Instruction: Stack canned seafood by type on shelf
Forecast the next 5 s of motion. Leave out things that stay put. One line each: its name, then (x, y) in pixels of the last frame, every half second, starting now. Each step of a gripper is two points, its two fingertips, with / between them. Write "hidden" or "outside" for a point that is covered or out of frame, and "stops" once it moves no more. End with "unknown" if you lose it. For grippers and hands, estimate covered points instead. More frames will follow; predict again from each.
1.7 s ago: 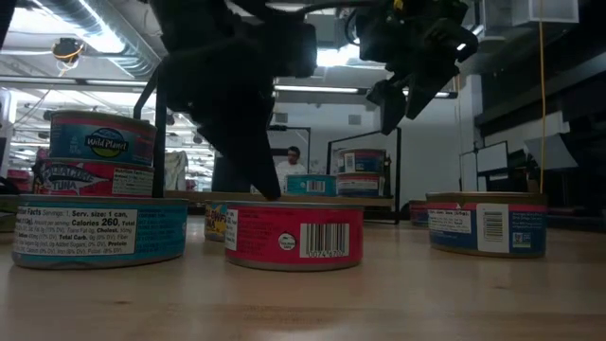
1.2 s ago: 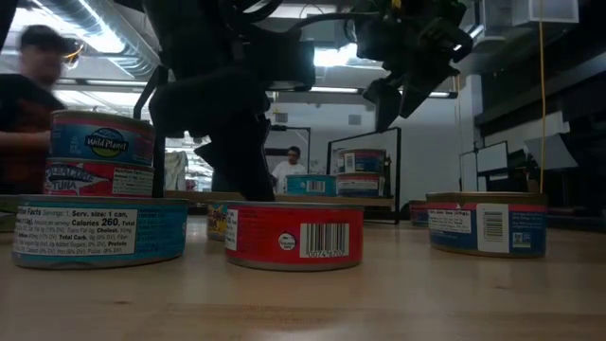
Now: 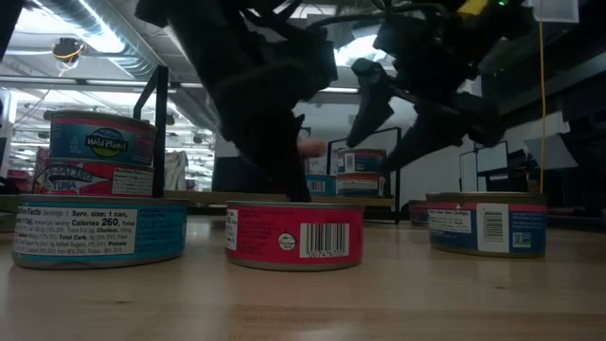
small teal and yellow can: hidden (338, 202) (349, 194) (366, 184) (369, 180) (360, 168) (333, 130) (319, 128) (312, 133) (305, 148) (307, 155)
robot's left gripper: (305, 205)/(305, 205) (345, 184)/(345, 184) (367, 169)/(367, 169) (381, 149)/(381, 149) (383, 146)/(384, 145) (378, 122)/(389, 109) (341, 32)/(348, 16) (333, 8)/outside (333, 9)/outside (333, 11)/outside (331, 14)/outside
robot's right gripper: (381, 172)/(349, 148) (383, 185)/(353, 155) (386, 187)/(355, 157) (392, 192)/(361, 162) (388, 188)/(371, 173) (383, 184)/(366, 167) (350, 137)/(338, 120) (329, 129)/(323, 116) (321, 135)/(317, 125) (314, 156)/(310, 144) (316, 162)/(313, 149)

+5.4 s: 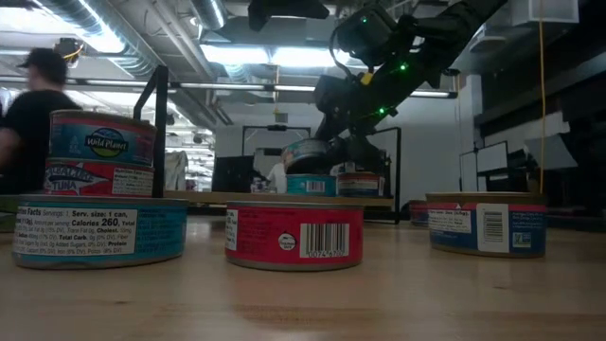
robot's left gripper: (331, 15)/outside (331, 15)/outside (330, 15)/outside (330, 15)/outside (330, 15)/outside outside outside (329, 101)/(335, 82) (299, 188)/(302, 178) (287, 214)/(290, 205) (287, 223)/(288, 219)
robot's right gripper: (318, 167)/(313, 148) (327, 172)/(318, 152) (327, 165)/(318, 146) (336, 171)/(324, 153) (340, 171)/(328, 152) (350, 171)/(333, 150) (409, 143)/(390, 127) (444, 99)/(421, 99) (446, 128)/(420, 128) (437, 124)/(411, 125) (437, 124)/(411, 124)

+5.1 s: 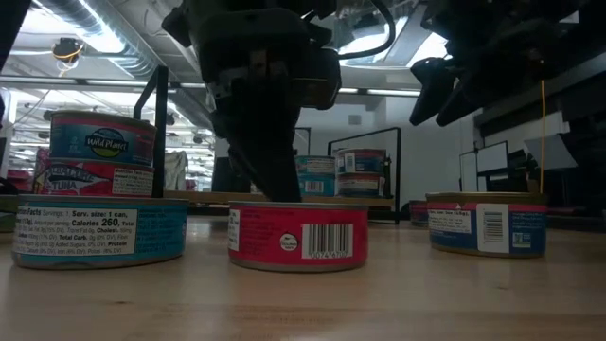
red can with barcode: (298, 236) (300, 236) (312, 232) (311, 223) (307, 212) (292, 192) (276, 172) (269, 165) (267, 173) (264, 180) (261, 182)
robot's left gripper: (287, 222)/(287, 220) (291, 220)/(291, 220) (305, 207)/(305, 207) (306, 199)/(306, 199) (302, 174)/(302, 174) (284, 139)/(284, 139) (270, 142)/(270, 142) (264, 149)/(264, 149) (263, 160)/(263, 160) (261, 165)/(262, 165) (266, 156)/(270, 155)

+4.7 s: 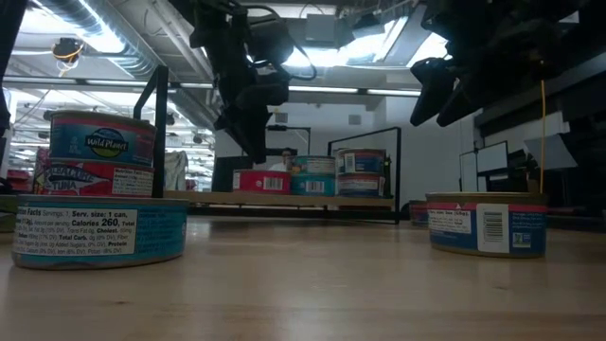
robot's left gripper: (261, 165)/(263, 165) (274, 139)/(277, 137) (258, 90)/(261, 86) (197, 52)/(198, 42) (112, 32)/(108, 15) (72, 98)/(54, 86) (88, 114)/(77, 109) (110, 123)/(105, 122) (112, 131)/(107, 130) (110, 131)/(108, 131) (111, 125)/(111, 125)
robot's right gripper: (437, 124)/(412, 125) (437, 124)/(412, 125) (437, 124)/(412, 125) (413, 95)/(389, 98) (334, 90)/(316, 83) (269, 79)/(259, 67) (196, 102)/(193, 84) (188, 129)/(185, 107) (187, 127)/(184, 106) (179, 103)/(180, 84) (157, 130)/(161, 104)

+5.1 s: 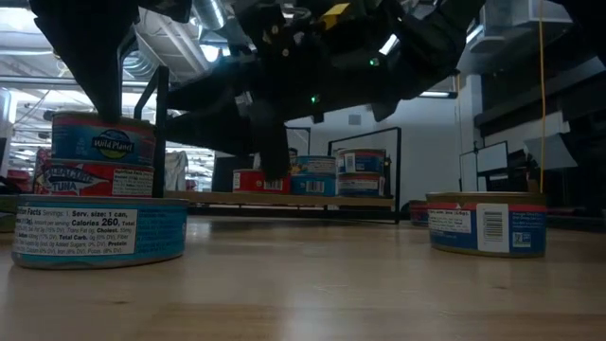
blue Wild Planet can: (103, 139) (103, 139) (103, 137) (106, 130) (110, 127) (110, 127) (110, 127) (110, 127) (114, 125) (119, 123) (120, 123)
robot's left gripper: (113, 125)/(113, 125) (115, 123)/(115, 123) (116, 122)/(116, 122) (127, 100)/(127, 100) (129, 98)/(129, 98) (129, 98)/(129, 98) (129, 97)/(129, 97) (130, 97)/(130, 97) (141, 97)/(141, 97) (143, 97)/(143, 97) (147, 96)/(147, 96)
robot's right gripper: (155, 130)/(159, 102) (152, 125)/(154, 91) (152, 126)/(154, 91) (152, 126)/(155, 91) (154, 130)/(154, 92) (153, 130)/(155, 95) (149, 127)/(151, 91) (149, 140)/(149, 102) (153, 139)/(154, 101) (157, 140)/(158, 102) (157, 143)/(160, 107)

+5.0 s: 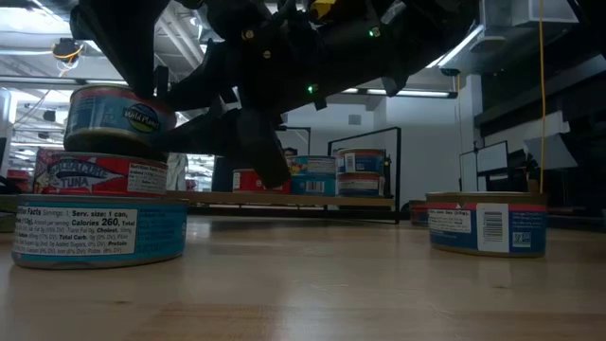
blue Wild Planet can: (120, 123) (119, 119) (126, 116) (136, 113) (159, 119) (194, 99) (287, 81) (353, 91) (365, 126) (363, 128) (360, 131)
red albacore tuna can: (102, 177) (102, 177) (105, 176) (105, 176) (133, 177) (161, 179) stops
robot's left gripper: (147, 96)/(147, 96) (148, 87)/(148, 87) (161, 83)/(161, 83) (170, 76)/(171, 75) (156, 58)/(164, 37) (185, 11)/outside (195, 10)/outside (220, 27)/(222, 18) (247, 62)/(249, 58) (252, 74)/(253, 71) (252, 75)/(254, 72)
robot's right gripper: (157, 143)/(160, 107) (153, 139)/(156, 101) (158, 138)/(162, 101) (161, 139)/(162, 111) (184, 149)/(183, 118) (215, 119)/(212, 88) (303, 93)/(296, 67) (370, 96)/(363, 78) (375, 133)/(371, 121) (359, 133)/(356, 122) (366, 137)/(362, 125)

